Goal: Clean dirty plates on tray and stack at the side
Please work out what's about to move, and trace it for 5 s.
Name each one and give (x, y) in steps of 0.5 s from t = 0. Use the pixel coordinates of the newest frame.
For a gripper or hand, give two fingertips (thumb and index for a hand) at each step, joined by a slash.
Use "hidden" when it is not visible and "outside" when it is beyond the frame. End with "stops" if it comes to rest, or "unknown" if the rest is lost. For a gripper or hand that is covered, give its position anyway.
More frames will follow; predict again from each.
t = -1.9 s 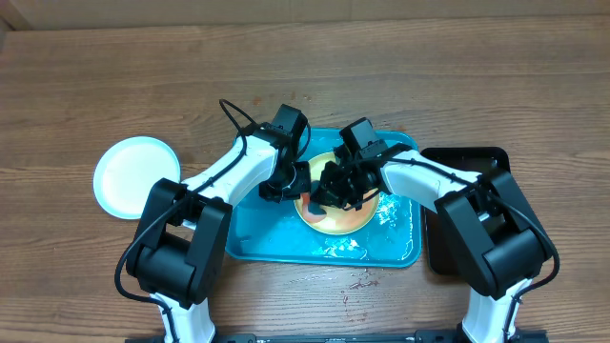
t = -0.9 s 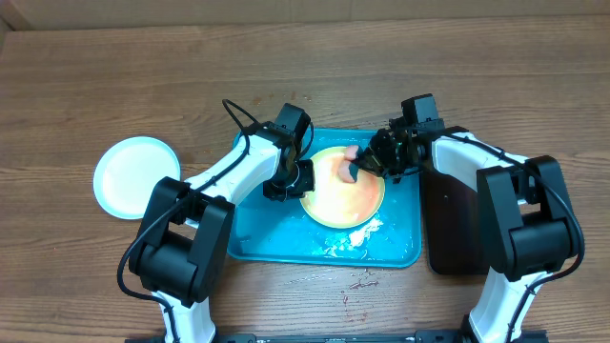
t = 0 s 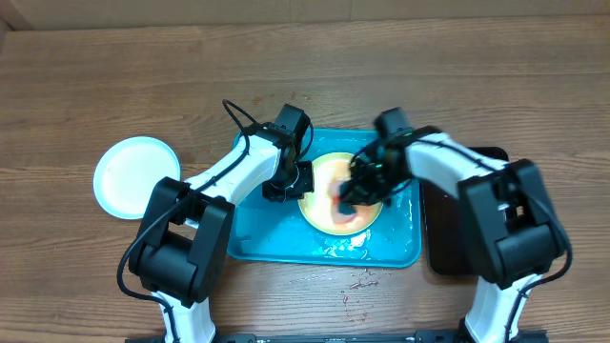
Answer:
yellow plate: (340, 193) (335, 193) (337, 193) (338, 194) (335, 193) (301, 191) (291, 177) (280, 158) (267, 134) (273, 134) (274, 134)
pink and green sponge: (344, 201) (323, 182) (352, 174) (361, 196) (378, 168) (459, 169) (464, 193) (466, 209) stops
robot's left gripper: (298, 197)/(298, 197) (295, 198)/(295, 198) (295, 198)/(296, 198) (296, 198)/(296, 198) (293, 199)/(293, 199) (259, 189)/(260, 189) (242, 157)/(243, 157) (238, 146)/(238, 146) (243, 119)/(244, 119) (263, 116)/(263, 116) (263, 116)/(263, 116)
robot's right gripper: (340, 203)/(340, 203) (331, 179)/(331, 179) (361, 177)/(361, 177) (366, 200)/(366, 200) (382, 166)/(382, 166) (464, 158)/(464, 158) (478, 185)/(478, 185) (470, 204)/(471, 204) stops

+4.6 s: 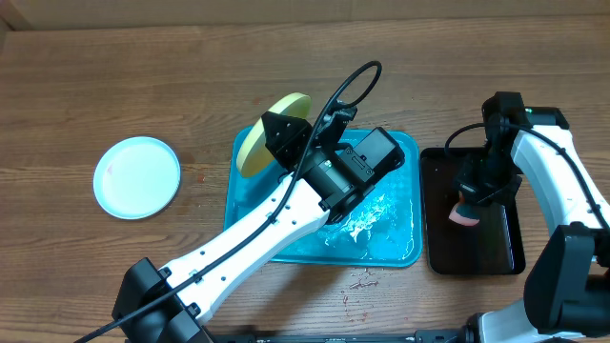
yellow plate: (274, 134) (274, 134) (274, 134) (274, 134) (274, 134) (283, 139) (306, 162) (228, 123) (166, 135) (147, 166) (132, 181)
robot's left gripper: (263, 116)/(263, 116) (263, 116)/(263, 116) (263, 116)/(263, 116) (263, 116)/(264, 116) (264, 116)/(264, 116) (267, 121)/(267, 121) (266, 151)/(266, 151) (178, 140)/(178, 139) (122, 184)/(122, 184) (120, 212)/(120, 211) (110, 215)/(110, 214)
robot's right gripper: (470, 203)/(470, 203) (470, 203)/(470, 203) (467, 200)/(468, 200) (460, 202)/(470, 207) (449, 196)/(477, 211) (447, 195)/(477, 212) (440, 195)/(476, 215) (439, 161)/(485, 180) (379, 159)/(430, 151) (353, 198)/(401, 175) (351, 203)/(399, 179)

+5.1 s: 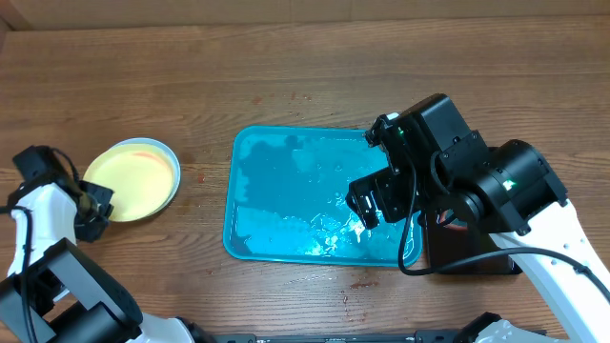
robot's left gripper: (105, 221)/(106, 218) (106, 223)/(123, 192) (112, 211)/(132, 180) (103, 145)/(134, 124) (123, 111)/(178, 111) (53, 231)/(128, 225) (45, 285)/(128, 263) (59, 300)/(138, 280) stops
robot's right gripper: (352, 203)/(399, 180) (352, 203)/(399, 180) (351, 203)/(399, 180) (365, 156)/(421, 131) (457, 128)/(539, 111) (537, 185)/outside (545, 187)/outside (545, 187)/outside (545, 187)/outside (539, 189)/outside (536, 190)/outside

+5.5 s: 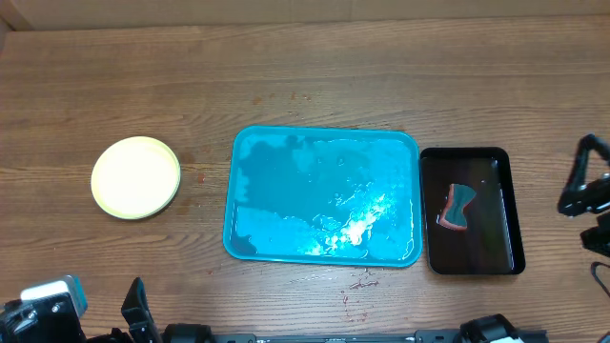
robot's left gripper: (60, 301)/(139, 281) (60, 301)/(140, 281) (60, 301)/(140, 281) (60, 301)/(140, 281) (60, 301)/(140, 281) (60, 301)/(140, 281) (60, 301)/(140, 281) (60, 301)/(140, 281) (60, 301)/(140, 281) (48, 242)/(130, 223) (118, 187)/(182, 179)
robot's right gripper: (586, 136)/outside (569, 147)/(595, 169) (539, 176)/(548, 187) (509, 179)/(542, 183) (469, 186)/(509, 197) (460, 189)/(506, 194) (453, 191)/(504, 191) stops

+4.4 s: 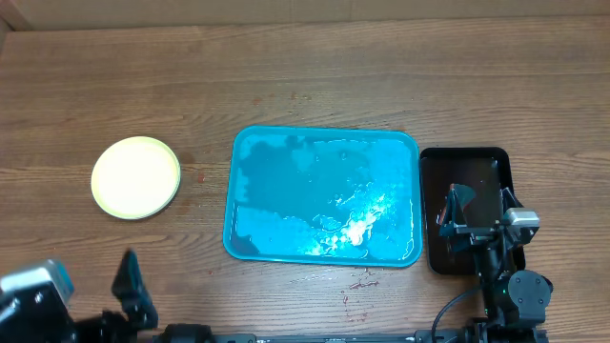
robot's left gripper: (49, 269)/(131, 248) (101, 186)/(169, 176) (150, 194)/(201, 188) (162, 197)/(209, 190) (174, 204)/(222, 200) (175, 201)/(226, 203) stops

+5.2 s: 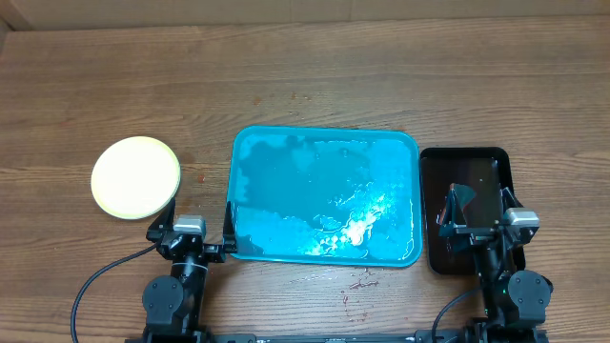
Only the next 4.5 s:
teal tray: (323, 196) (323, 196) (323, 196) (306, 189) (297, 166) (327, 121) (365, 97) (402, 82) (437, 72) (451, 80)
human hand: outside (121, 161)/(111, 157) (216, 153)/(207, 147) (226, 134)/(217, 128) (216, 98)/(205, 102) (241, 42)/(228, 48) (287, 16)/(274, 23) (338, 2)/(324, 10) (398, 2)/(383, 11) (455, 6)/(431, 10)

